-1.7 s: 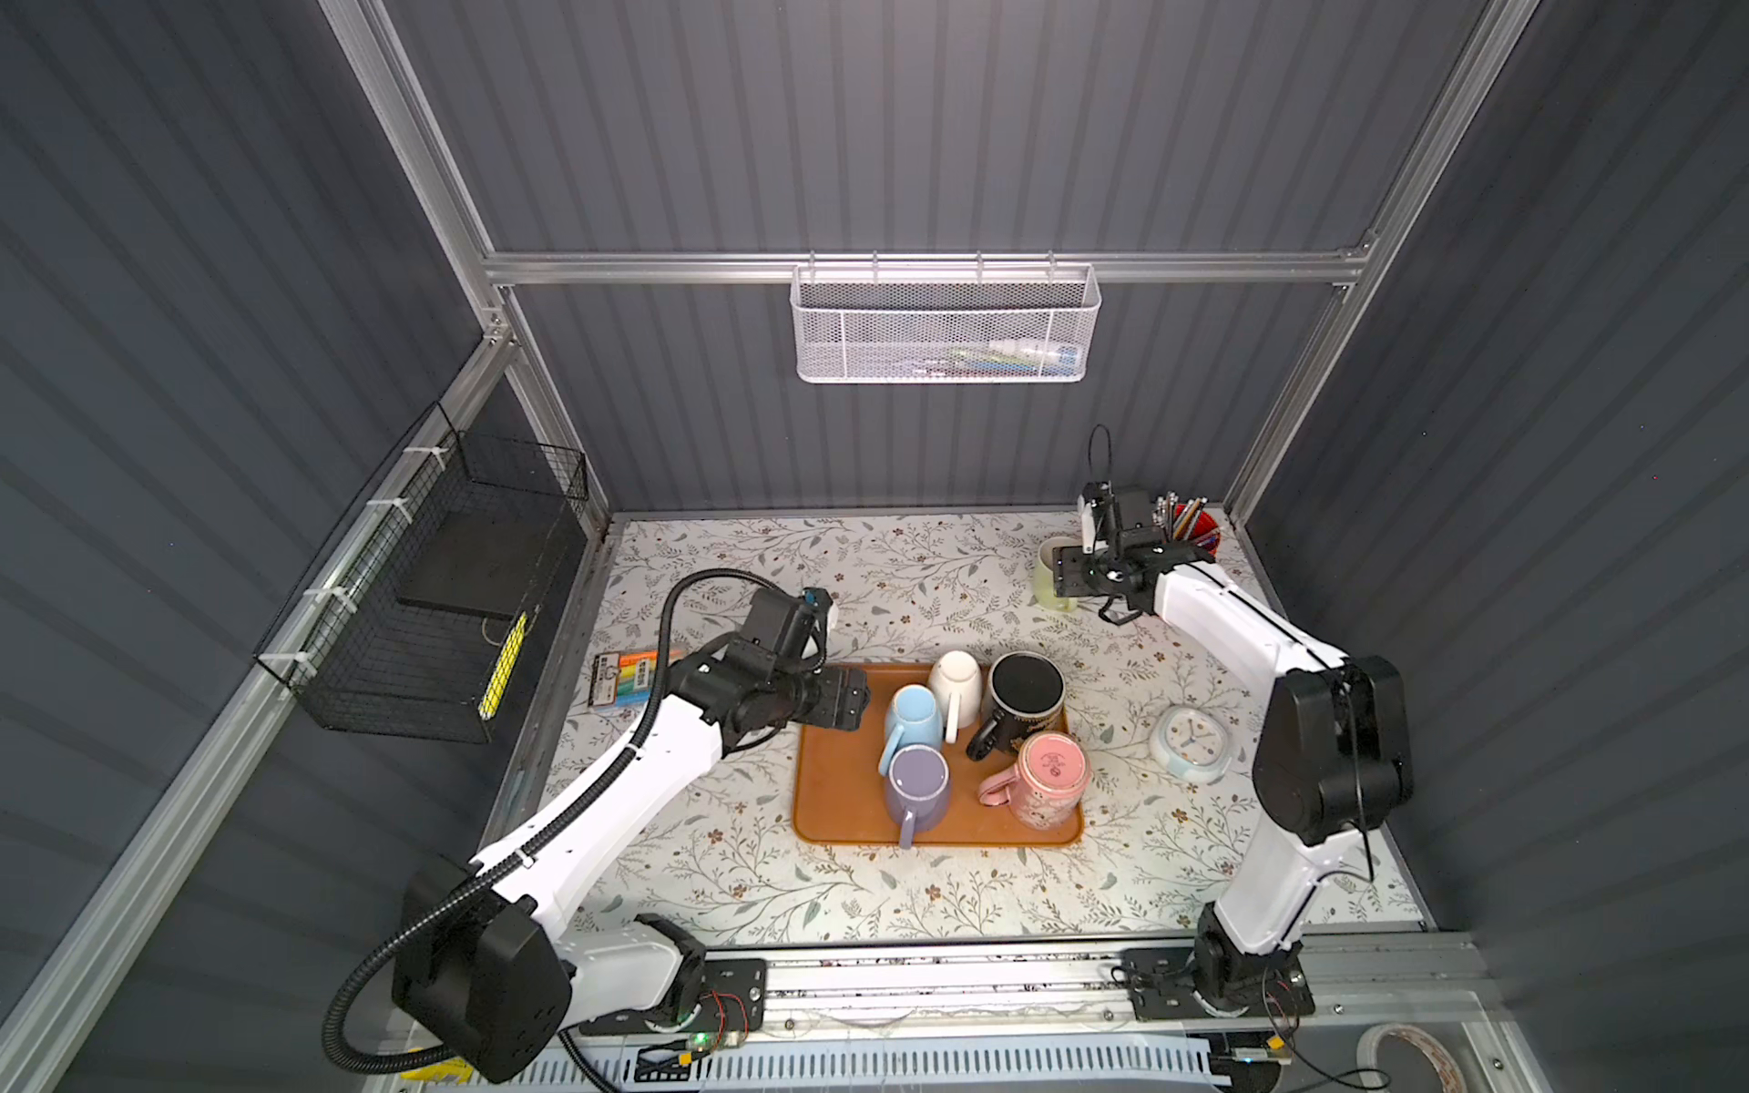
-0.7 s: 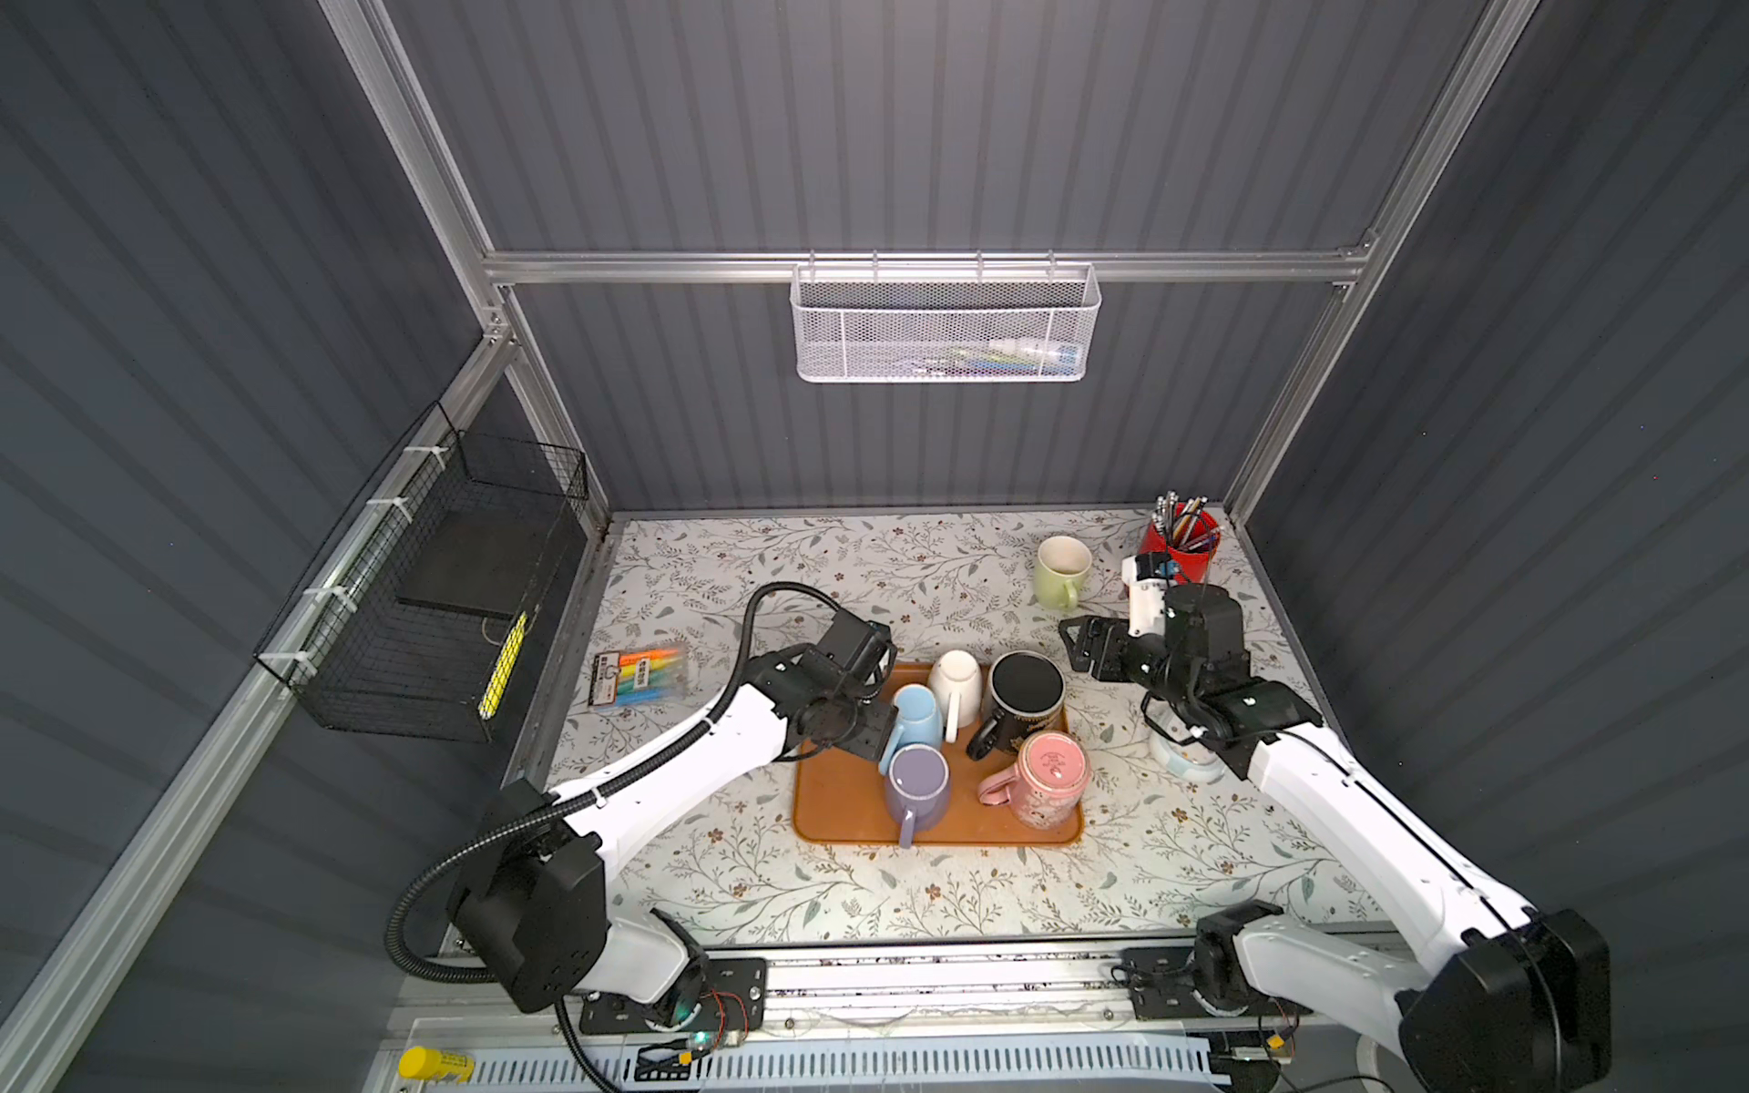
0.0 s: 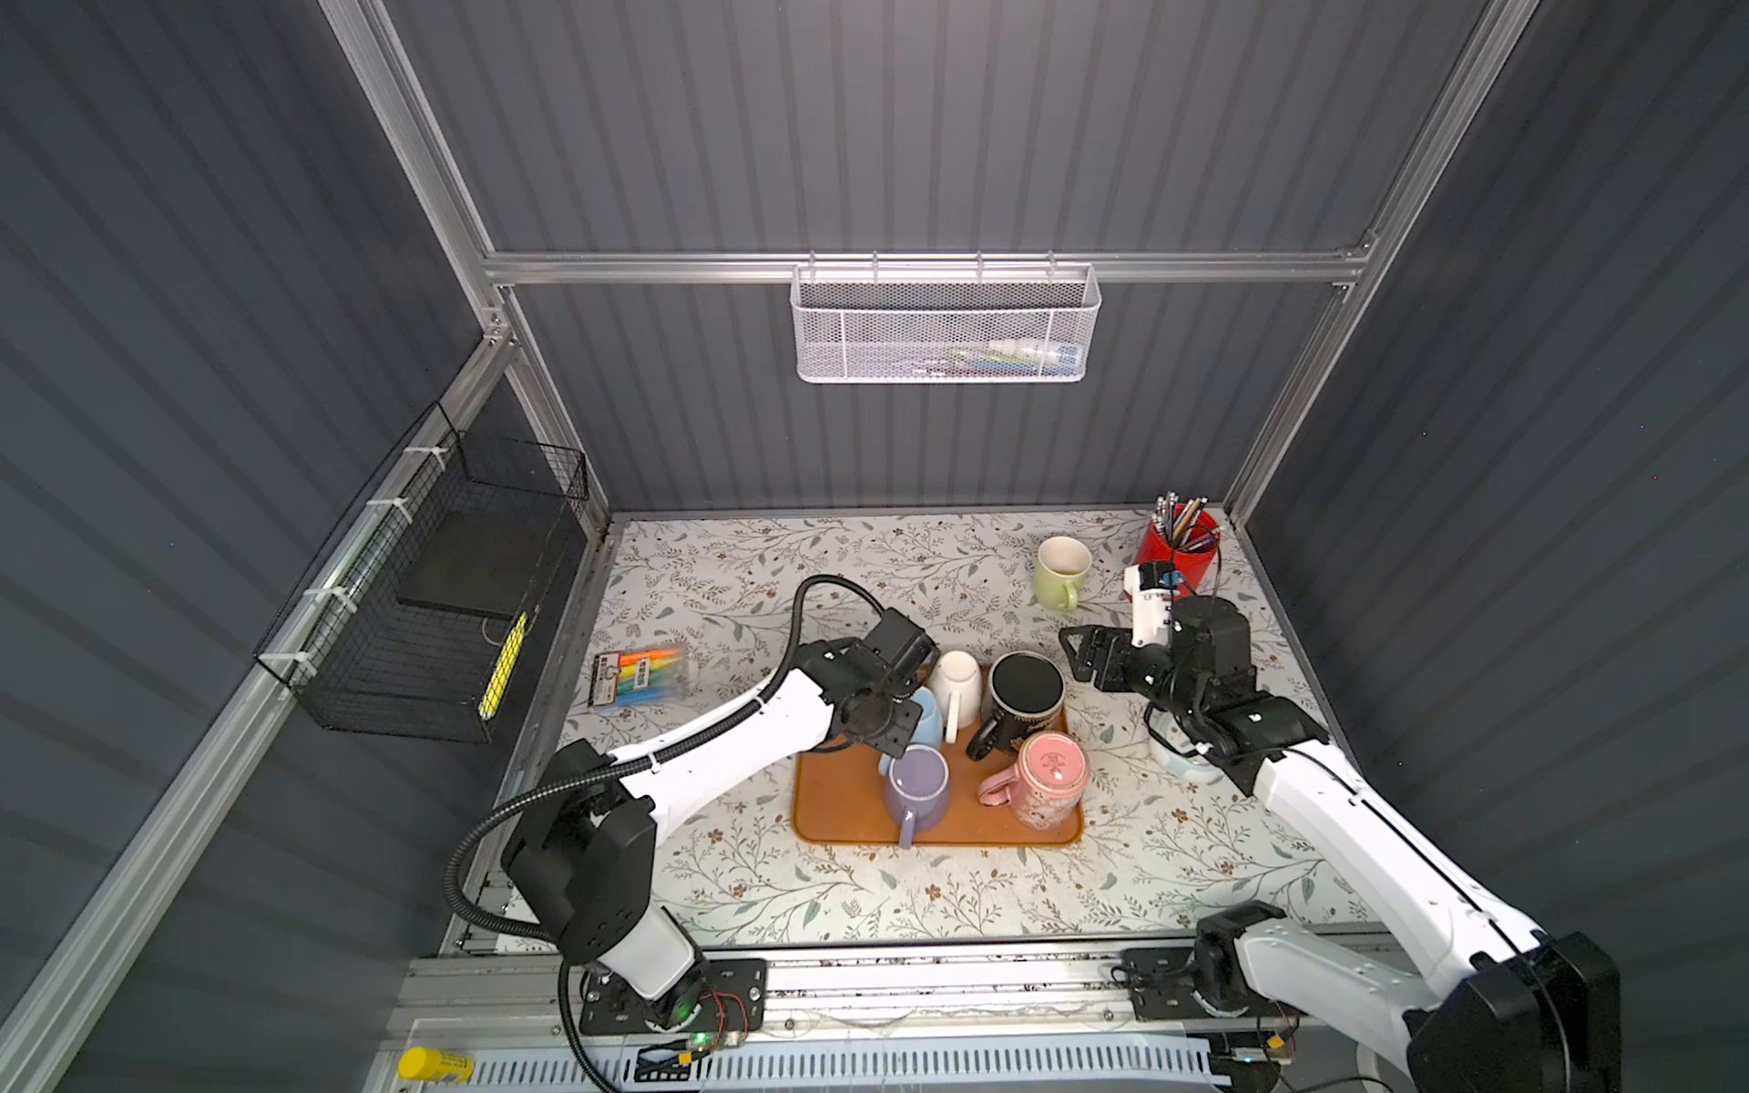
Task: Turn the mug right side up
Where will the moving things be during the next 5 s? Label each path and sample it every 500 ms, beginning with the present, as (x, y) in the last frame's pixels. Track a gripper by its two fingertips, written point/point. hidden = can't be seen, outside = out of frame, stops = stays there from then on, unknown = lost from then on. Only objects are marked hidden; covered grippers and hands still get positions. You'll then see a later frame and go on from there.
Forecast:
light blue mug: (918, 721) (918, 721) (918, 721) (920, 719) (918, 719) (918, 719) (916, 717) (906, 691) (894, 657) (893, 620) (917, 580)
robot's left gripper: (871, 717)/(905, 734) (872, 724)/(904, 740) (873, 730)/(898, 743) (883, 729)/(902, 740) (886, 726)/(906, 737) (888, 727)/(901, 734) (886, 727)/(894, 731) (867, 722)/(876, 726) (846, 686)/(855, 689) (869, 657)/(878, 659) (902, 618)/(910, 620)
robot's right gripper: (1061, 633)/(1110, 635) (1060, 633)/(1107, 636) (1058, 636)/(1104, 639) (1057, 637)/(1103, 640) (1055, 637)/(1101, 639) (1054, 637)/(1099, 640) (1052, 636)/(1096, 639) (1049, 637)/(1094, 639) (1045, 638)/(1087, 640) (1031, 637)/(1066, 633) (1026, 654)/(1046, 641)

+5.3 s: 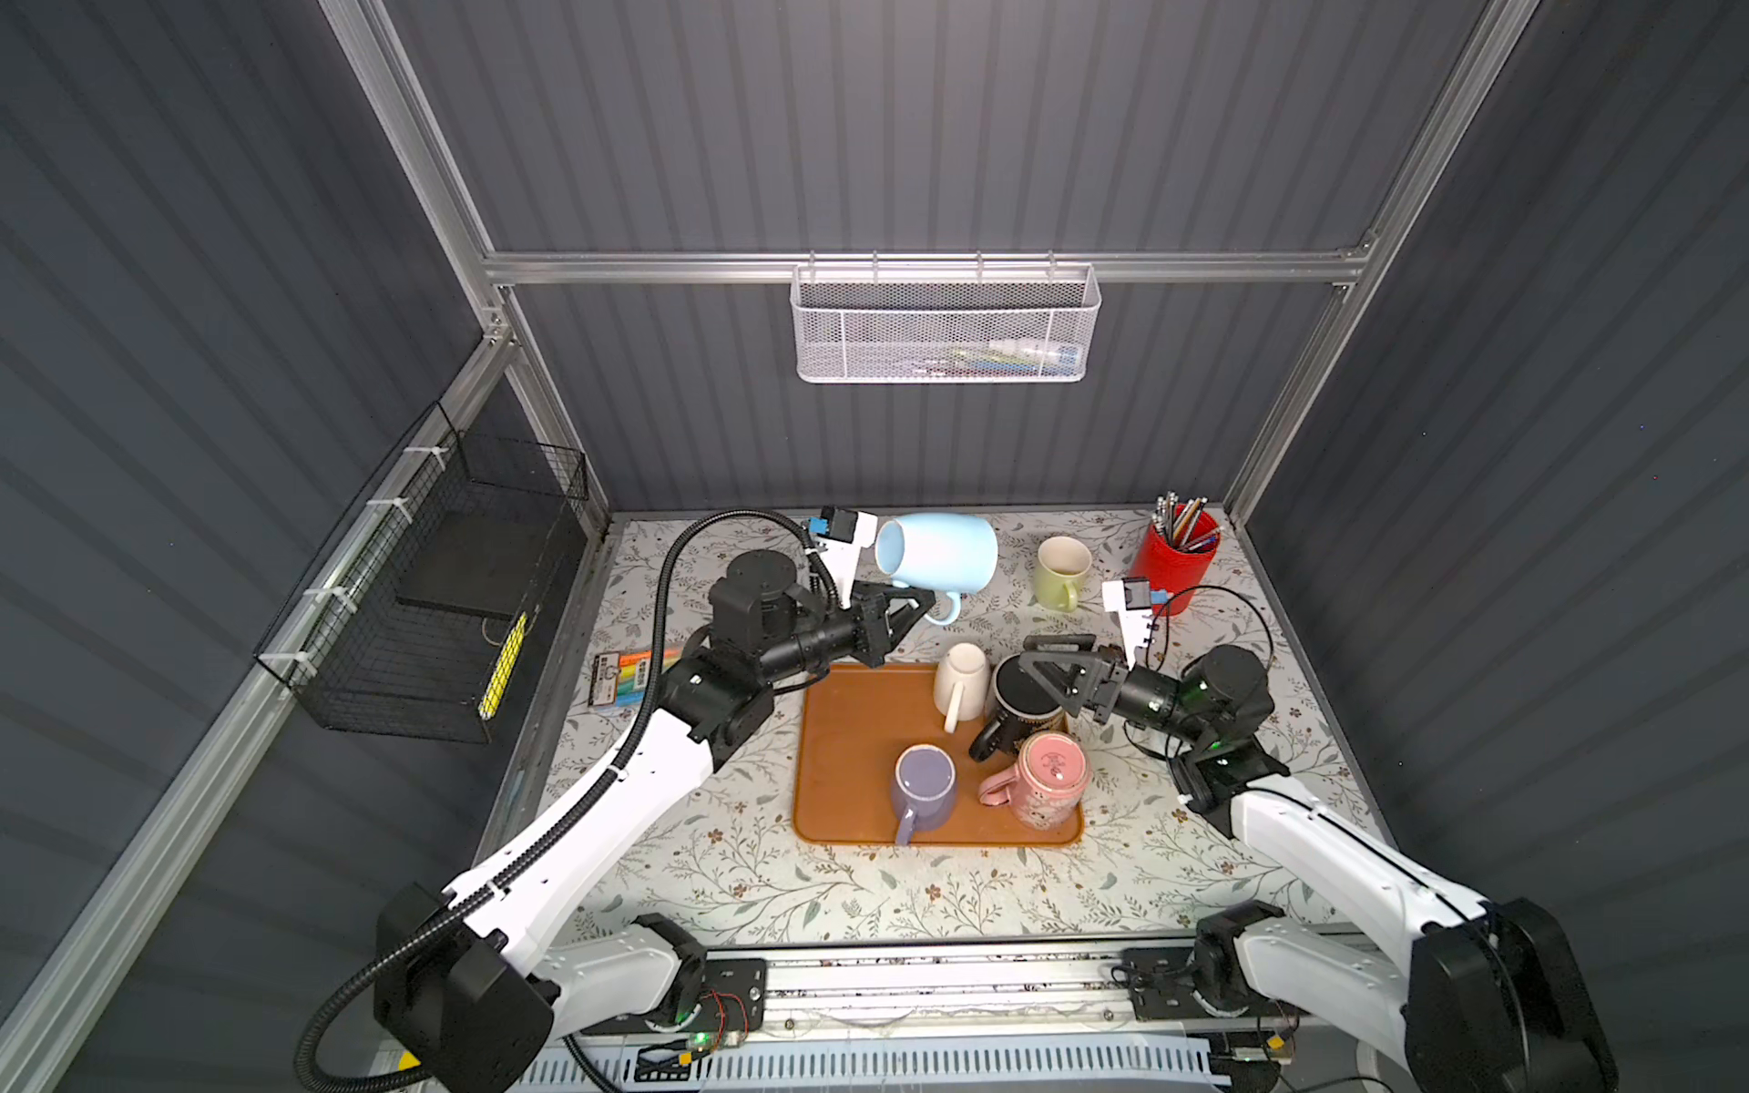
light blue mug: (937, 555) (955, 537) (962, 527) (962, 523) (965, 518) (968, 510) (971, 506) (971, 506) (967, 506) (966, 517) (979, 538)
robot's left gripper: (924, 595)/(931, 597) (948, 574)/(953, 576) (959, 570)/(963, 571) (958, 567)/(963, 568) (961, 560)/(965, 562) (965, 554)/(969, 556) (968, 551)/(972, 552) (970, 549)/(973, 550) (967, 549)/(972, 552) (943, 556)/(968, 568) (888, 592)/(937, 609)
robot's right gripper: (1021, 658)/(1025, 644) (1018, 637)/(1006, 619) (1003, 601)/(990, 586) (998, 593)/(985, 575) (1005, 593)/(996, 580) (990, 571)/(979, 561) (982, 557)/(972, 550) (976, 552)/(972, 550) (974, 553)/(972, 551) (975, 562)/(973, 561) (988, 583)/(991, 583)

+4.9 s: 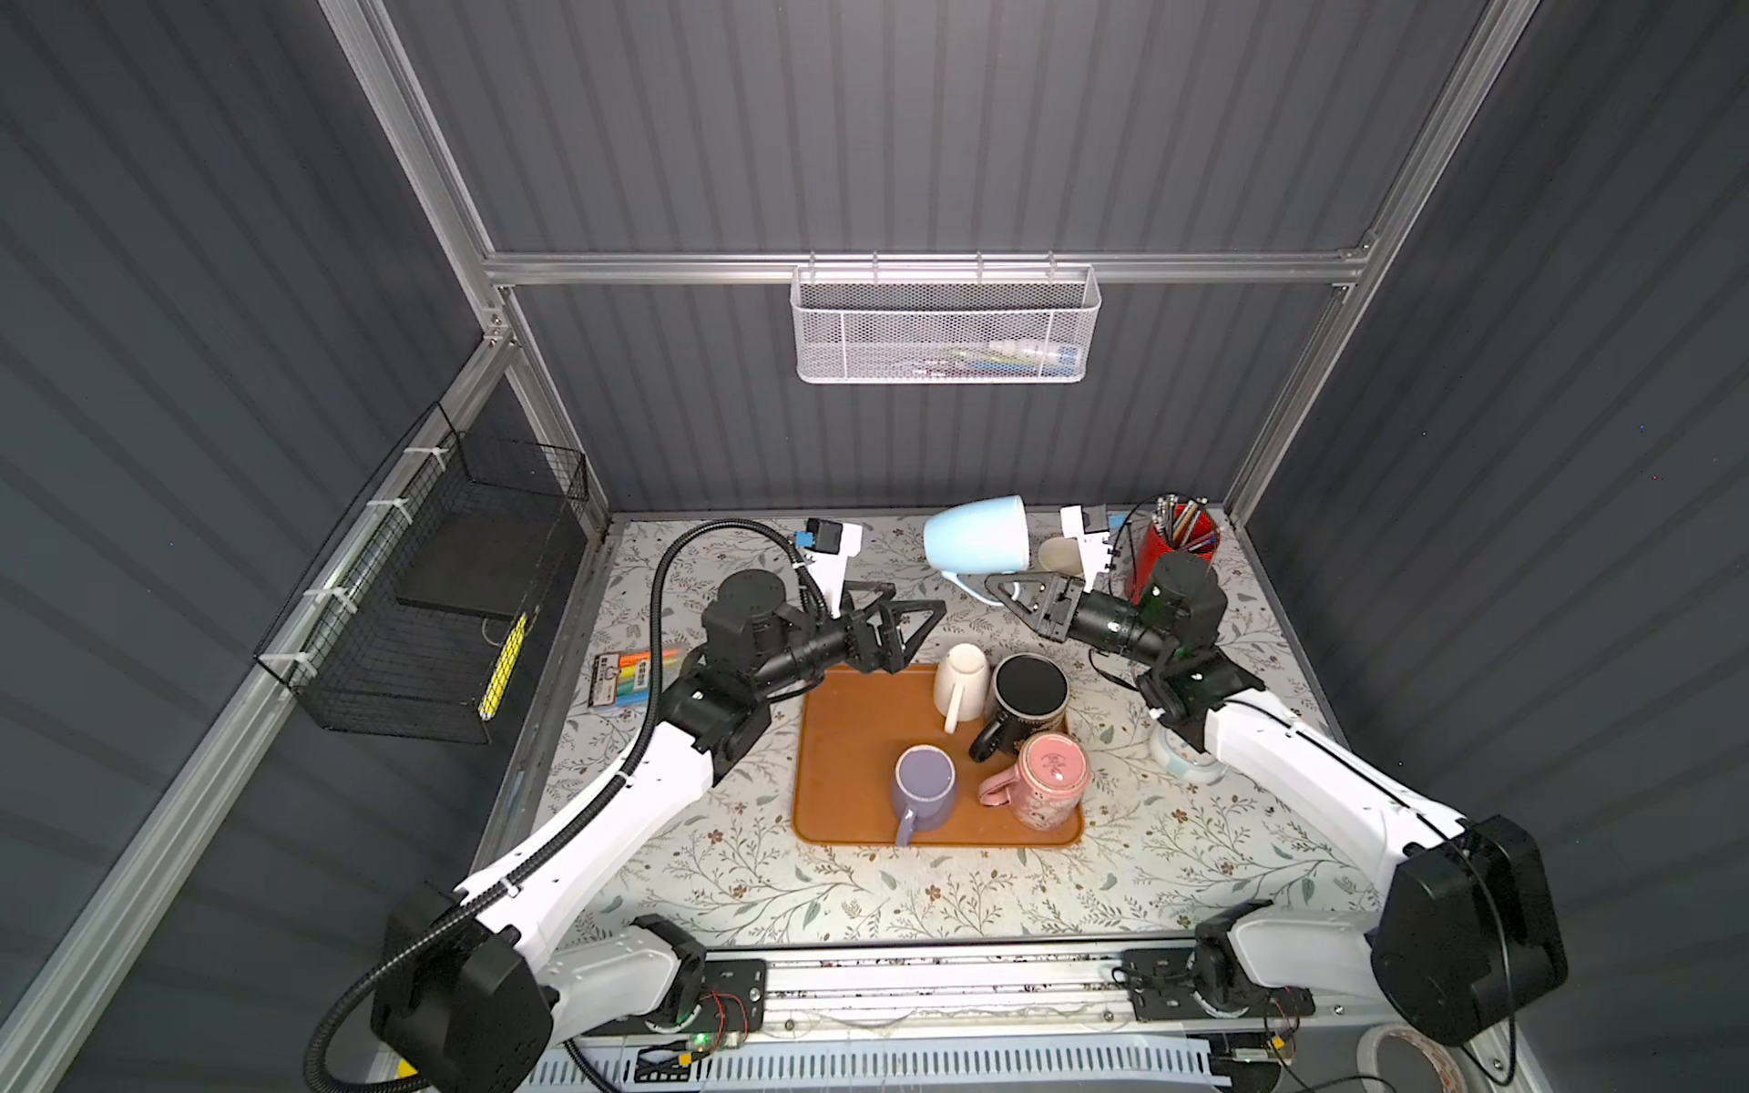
light blue mug: (976, 538) (1003, 536) (1015, 549) (1018, 549) (1022, 557) stops
robot's left gripper: (897, 588)/(944, 606) (824, 631)/(889, 637) (781, 662)/(853, 663) (772, 675)/(844, 677) (776, 683)/(848, 684) (779, 682)/(850, 684) (779, 682)/(850, 684) (780, 682)/(850, 684) (780, 683)/(851, 685) stops
robot's right gripper: (987, 580)/(989, 580) (1006, 571)/(1013, 572) (1018, 578)/(1027, 579) (1020, 576)/(1030, 576) (1024, 580)/(1033, 580) (1019, 587)/(1029, 586) (1011, 580)/(1020, 579) (1013, 584)/(1022, 583) (1011, 590)/(1020, 589) stops

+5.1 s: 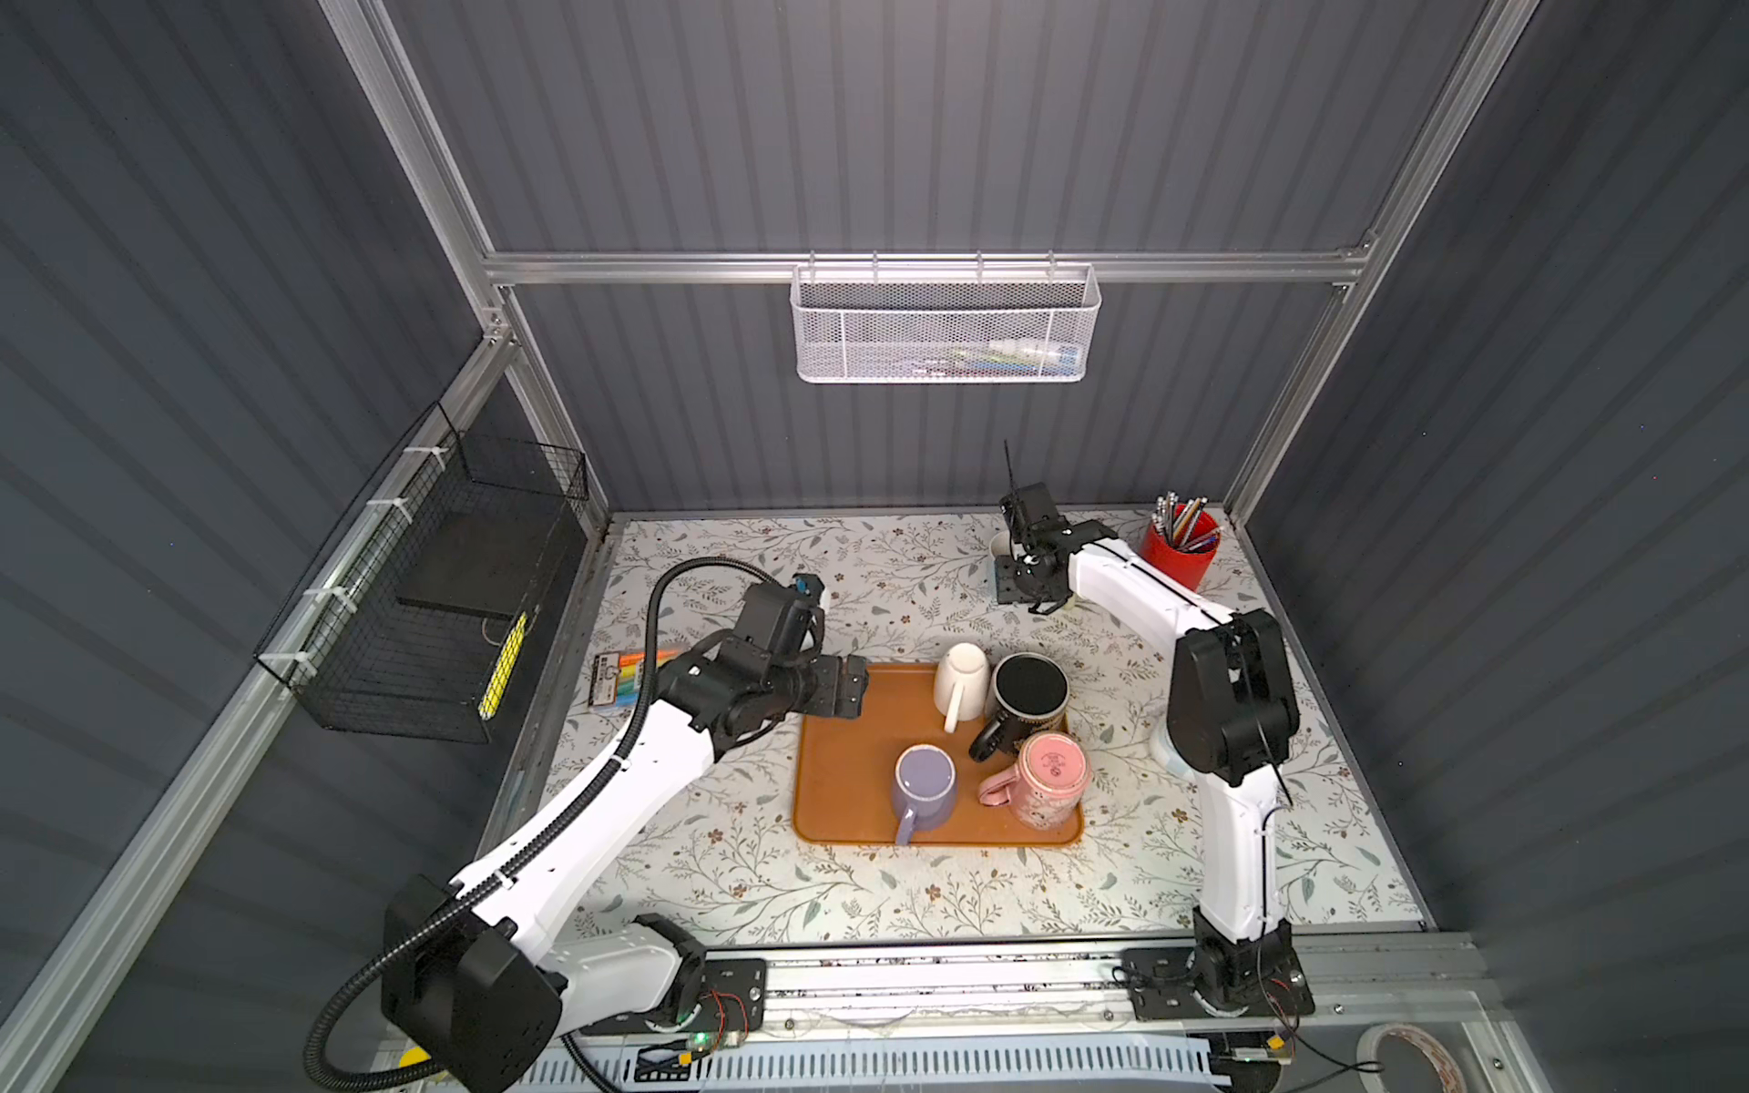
robot's left gripper: (797, 671)/(866, 681) (828, 676)/(888, 695) (872, 682)/(921, 703) (904, 678)/(951, 701) (917, 681)/(963, 700) (923, 688)/(959, 703) (923, 691)/(953, 704) (930, 694)/(954, 705) stops
robot's right gripper: (1002, 588)/(1037, 586) (1025, 578)/(1065, 577) (1045, 621)/(1095, 622) (1064, 645)/(1115, 651) stops

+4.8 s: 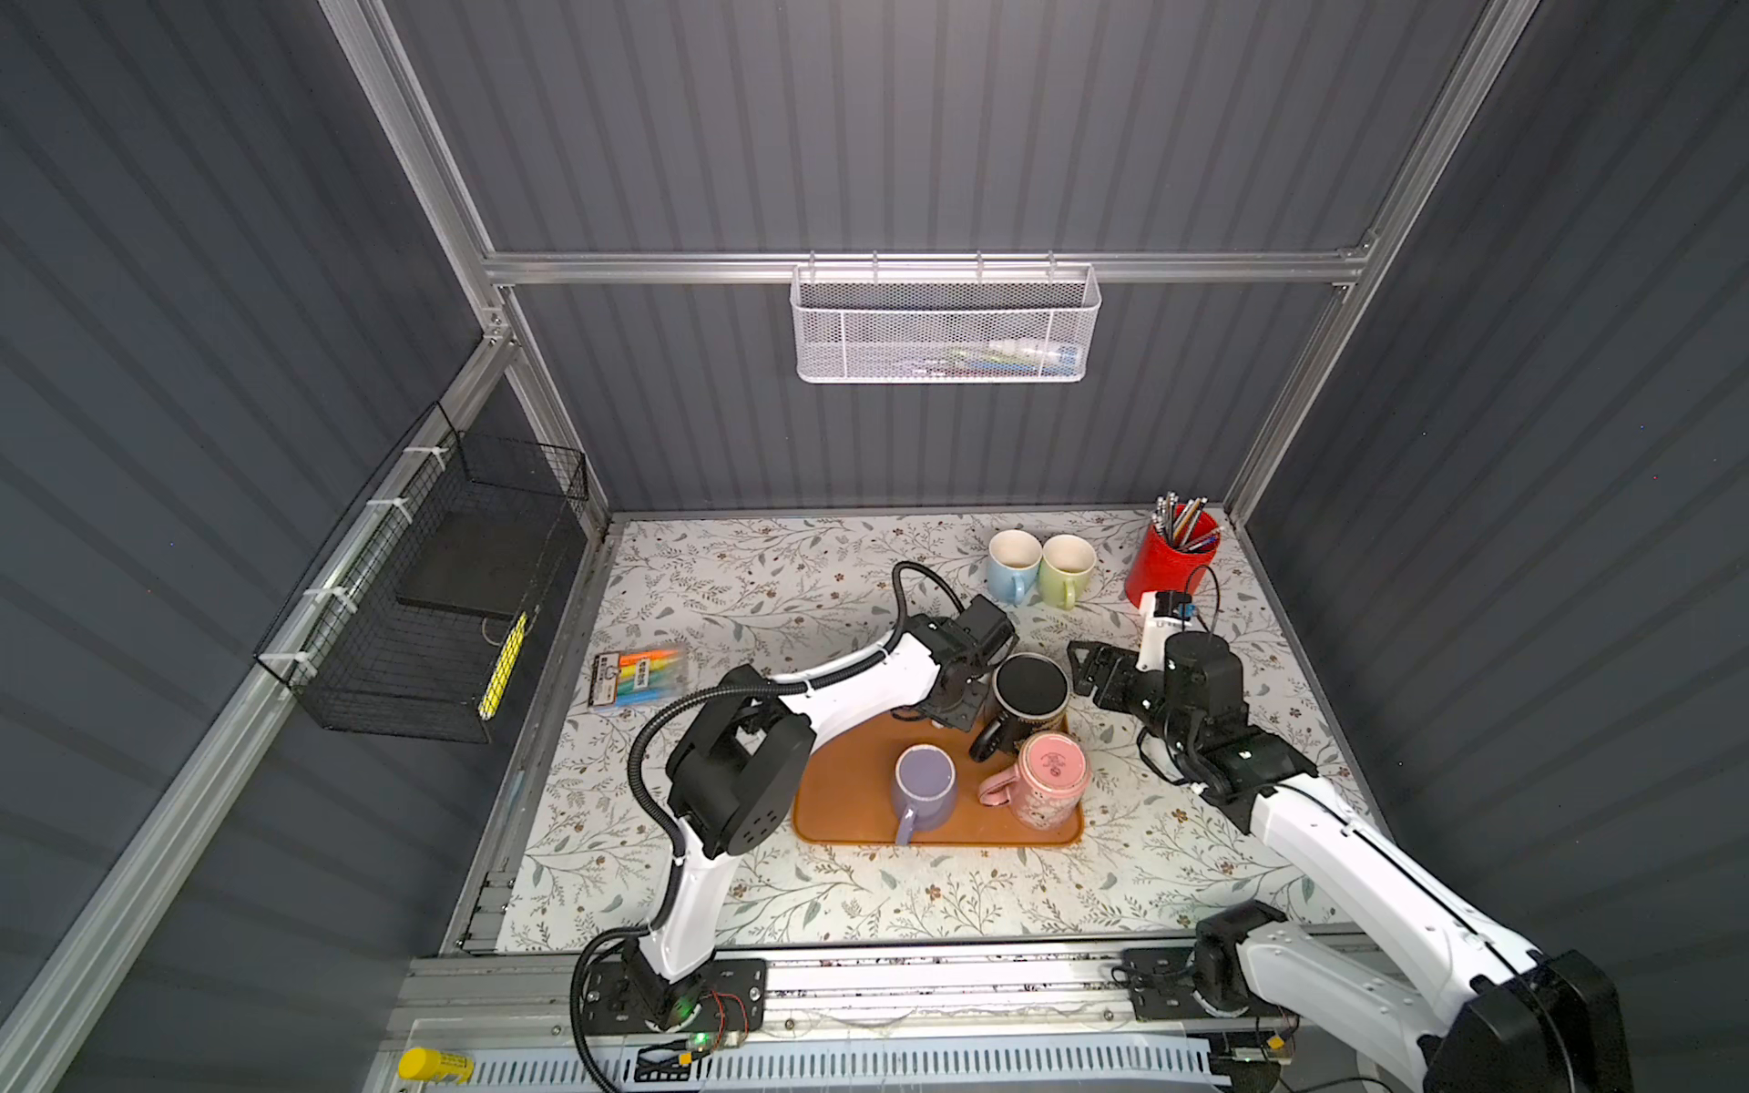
white mug: (957, 680) (937, 659) (916, 622) (911, 585) (915, 559) (920, 537) (924, 521) stops
robot's left gripper: (939, 703)/(947, 707) (916, 693)/(923, 696) (891, 651)/(900, 653) (895, 625)/(904, 627) (917, 605)/(924, 606) (919, 575)/(924, 576) (928, 562)/(932, 562) stops
robot's right gripper: (1071, 645)/(1122, 656) (1067, 647)/(1117, 656) (1052, 643)/(1096, 647) (1022, 650)/(1047, 639) (1004, 651)/(1015, 636) (992, 618)/(991, 601) (976, 581)/(970, 570) (960, 567)/(953, 559) (946, 567)/(940, 561) stops

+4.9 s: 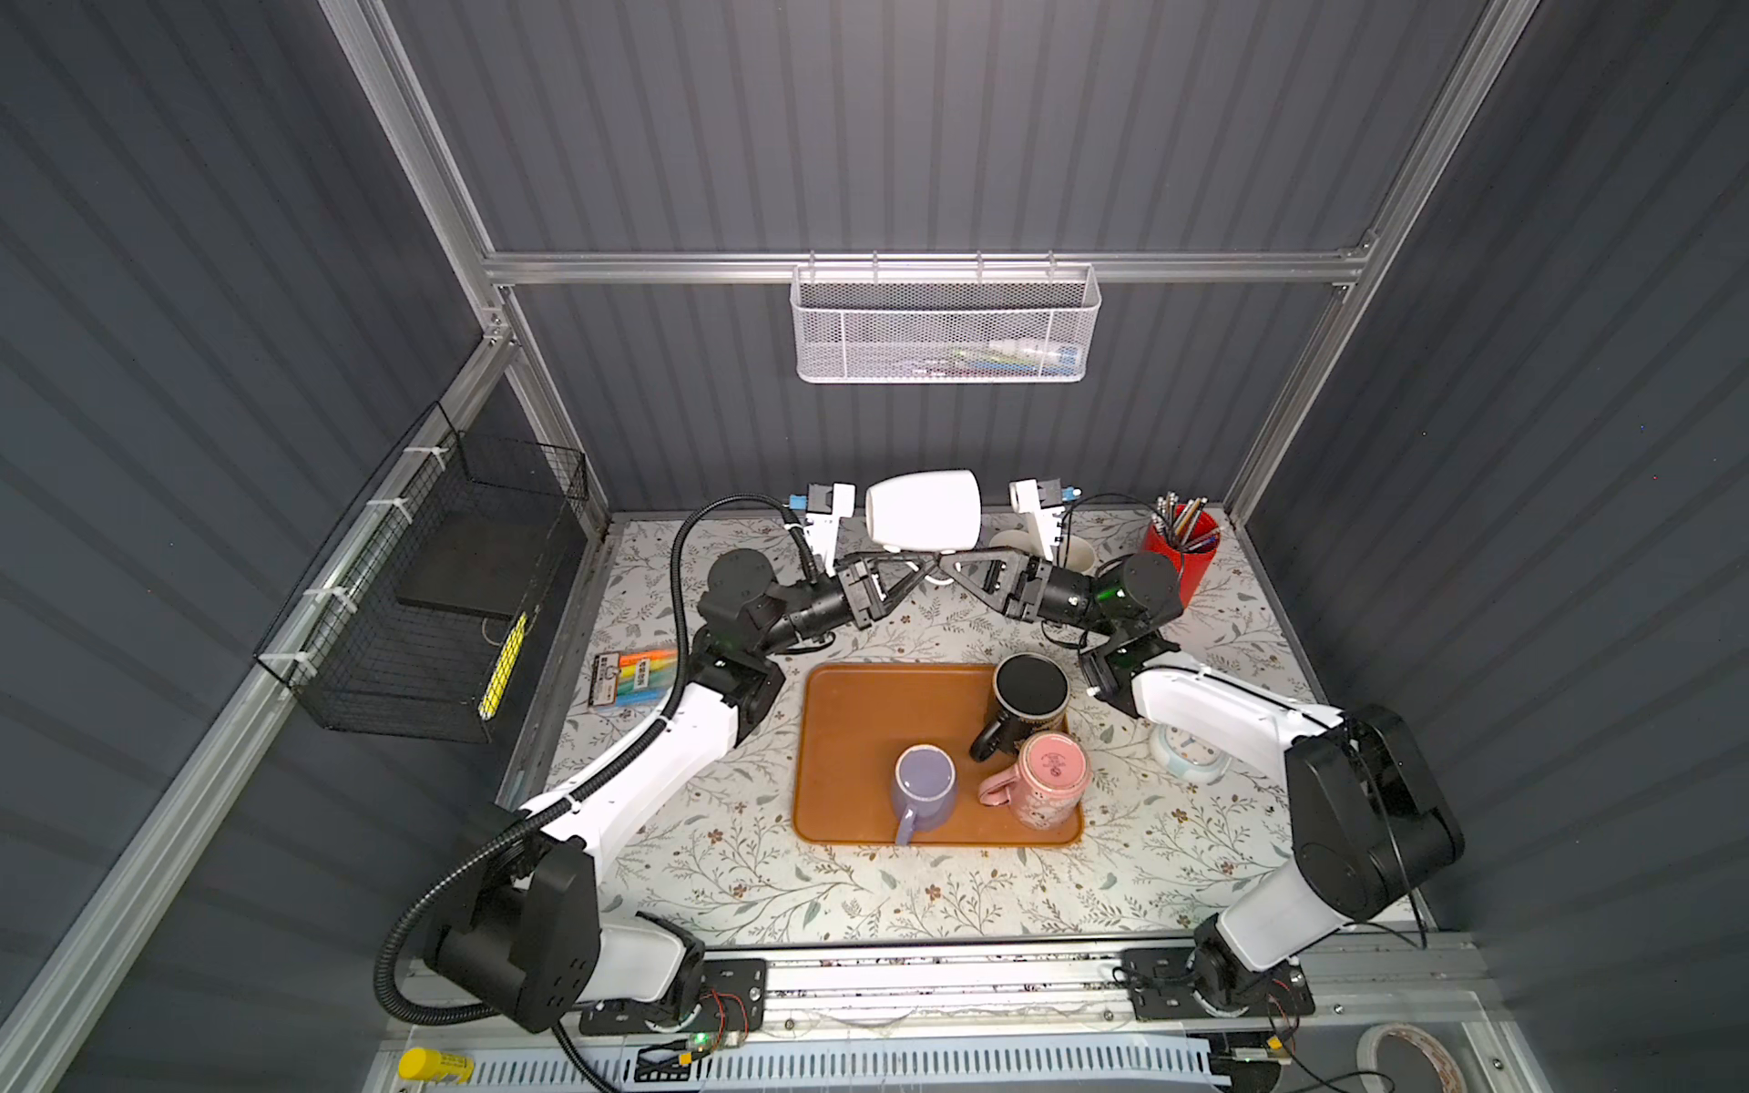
white mug: (924, 511) (924, 511) (927, 515) (936, 508) (942, 510) (943, 526) (943, 544) hidden hidden hidden hidden
robot's left gripper: (932, 559)/(935, 560) (923, 565)/(936, 568) (890, 565)/(924, 577) (823, 595)/(881, 605) (757, 636)/(829, 633) (734, 669)/(809, 663) (736, 690)/(809, 686) stops

